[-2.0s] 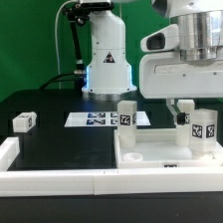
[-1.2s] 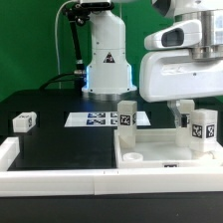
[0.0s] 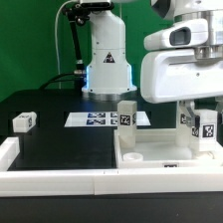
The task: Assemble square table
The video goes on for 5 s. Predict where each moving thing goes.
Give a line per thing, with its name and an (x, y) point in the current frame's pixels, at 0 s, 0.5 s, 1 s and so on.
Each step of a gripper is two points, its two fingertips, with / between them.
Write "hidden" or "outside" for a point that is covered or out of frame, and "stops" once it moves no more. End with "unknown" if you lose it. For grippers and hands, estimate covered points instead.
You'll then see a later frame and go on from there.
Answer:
gripper: (198, 127)/(213, 124) (194, 126)/(213, 125) (192, 127)/(209, 128) (192, 127)/(207, 129) (186, 126)/outside (184, 128)/outside (185, 128)/outside (187, 130)/(221, 124) (196, 128)/(212, 126) (193, 128)/(211, 127) (194, 128)/(212, 128)

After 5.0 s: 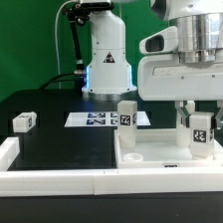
gripper: (194, 128)/(212, 128) (197, 127)/(213, 129) (198, 127)/(212, 130) (188, 127)/outside (185, 128)/outside (186, 127)/outside (192, 127)/(218, 124) (196, 126)/(214, 125) (195, 126)/(214, 127) (197, 125)/(213, 128) (198, 125)/(211, 129)

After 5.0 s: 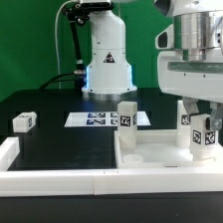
gripper: (198, 125)/(211, 129) (188, 124)/outside (183, 127)/outside (184, 130)/outside (189, 130)/(219, 127) (195, 129)/(213, 128) (195, 129)/(215, 130) (197, 128)/(213, 131) (198, 128)/(209, 131) (196, 126)/(215, 133) (187, 127)/outside

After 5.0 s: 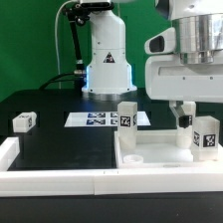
white table leg with tags: (205, 139) (205, 139) (205, 139) (204, 139) (204, 139) (205, 139) (204, 139) (202, 139) stops
gripper: (187, 127)/outside (185, 129)/outside (184, 130)/outside (195, 130)/(213, 129) (195, 130)/(214, 130) (197, 129)/(214, 131) (200, 128)/(210, 132) (197, 128)/(204, 133) (187, 127)/(214, 136) (183, 128)/outside (178, 130)/(221, 131)

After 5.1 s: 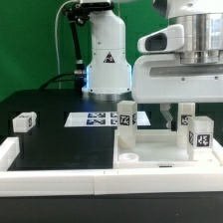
white table leg with tags: (201, 139) (199, 139) (194, 140) (186, 140) (184, 140) (182, 140) (175, 140) stops
white square tabletop with legs: (165, 151) (164, 151) (160, 151) (154, 150) (152, 149) (151, 149) (147, 149) stops
gripper: (178, 131)/(221, 131) (185, 131)/(212, 131) (189, 131)/(208, 131) (177, 131)/(196, 133) (167, 129)/(198, 135) (150, 121)/(189, 126) (140, 117)/(179, 121) (117, 96)/(157, 97) (99, 99)/(140, 101) (53, 102)/(95, 103) (24, 105)/(65, 106)

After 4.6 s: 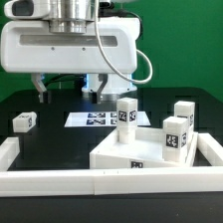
gripper: (50, 102)/(91, 103) (19, 107)/(59, 108) (17, 108)/(55, 110) (16, 108)/(50, 110) (18, 108)/(50, 111) (3, 107)/(32, 108) (5, 107)/(33, 109) (8, 108)/(35, 109) (5, 115)/(33, 114) (4, 117)/(31, 117) (5, 119)/(32, 119)

